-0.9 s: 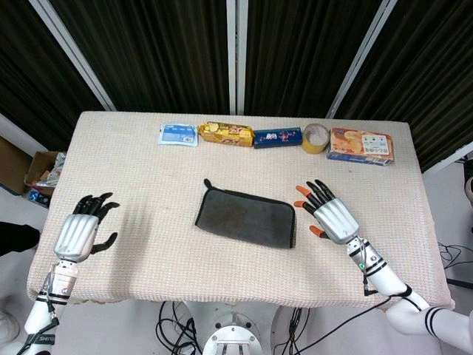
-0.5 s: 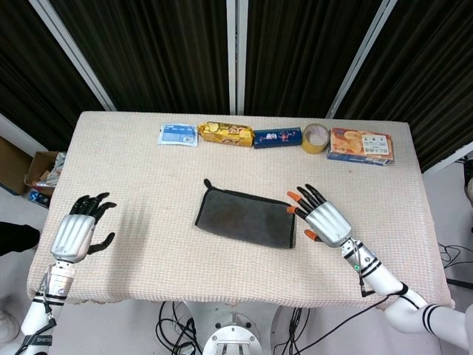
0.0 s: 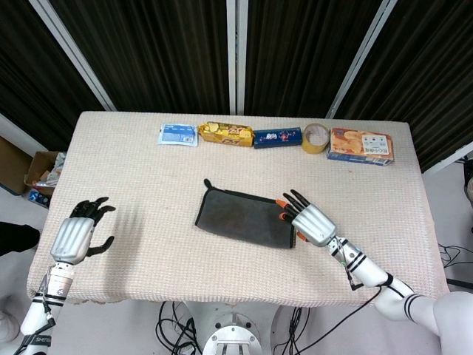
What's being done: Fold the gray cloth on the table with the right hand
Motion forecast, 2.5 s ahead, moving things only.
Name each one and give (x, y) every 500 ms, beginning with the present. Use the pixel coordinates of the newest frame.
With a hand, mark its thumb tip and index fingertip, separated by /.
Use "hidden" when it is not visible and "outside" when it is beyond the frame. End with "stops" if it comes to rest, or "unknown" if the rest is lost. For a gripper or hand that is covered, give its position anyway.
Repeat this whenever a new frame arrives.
gray cloth: (246, 217) (246, 217) (264, 220) (265, 221) (255, 220) (253, 220)
left robot hand: (113, 237)/(115, 209) (111, 237)/(114, 208) (114, 236)/(116, 207) (112, 237)/(114, 208) (108, 237)/(109, 208) (102, 235)/(103, 206)
right robot hand: (297, 233)/(281, 217) (290, 230)/(279, 218) (306, 228)/(298, 220) (287, 218)/(281, 212) (248, 211)/(243, 207) (249, 210)/(228, 190)

